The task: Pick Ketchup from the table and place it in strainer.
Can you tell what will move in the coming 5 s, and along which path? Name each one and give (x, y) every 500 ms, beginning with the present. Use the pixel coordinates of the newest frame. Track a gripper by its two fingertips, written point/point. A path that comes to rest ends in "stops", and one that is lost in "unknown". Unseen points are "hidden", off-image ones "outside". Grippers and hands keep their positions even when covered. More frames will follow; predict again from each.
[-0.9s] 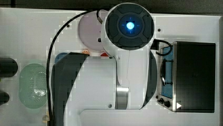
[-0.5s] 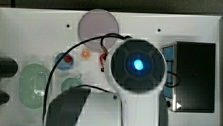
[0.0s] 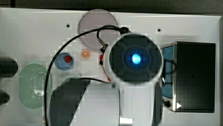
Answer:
red ketchup bottle: (108, 67) hidden hidden hidden (109, 68) (109, 67) (107, 67) (94, 70) (81, 72) (67, 75) (48, 79)
gripper: (127, 74)/(110, 56) (121, 65)/(104, 56) (117, 62)/(101, 61) (115, 64)/(100, 65) (114, 72)/(100, 74) (114, 70)/(100, 72) (112, 68)/(102, 69) (112, 70)/(101, 72) (103, 66)/(89, 68) (67, 76)/(53, 76) (36, 88)/(22, 87)

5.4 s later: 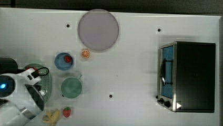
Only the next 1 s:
gripper: (35, 87)/(19, 85) (44, 89)/(27, 86) (57, 82)/(40, 75)

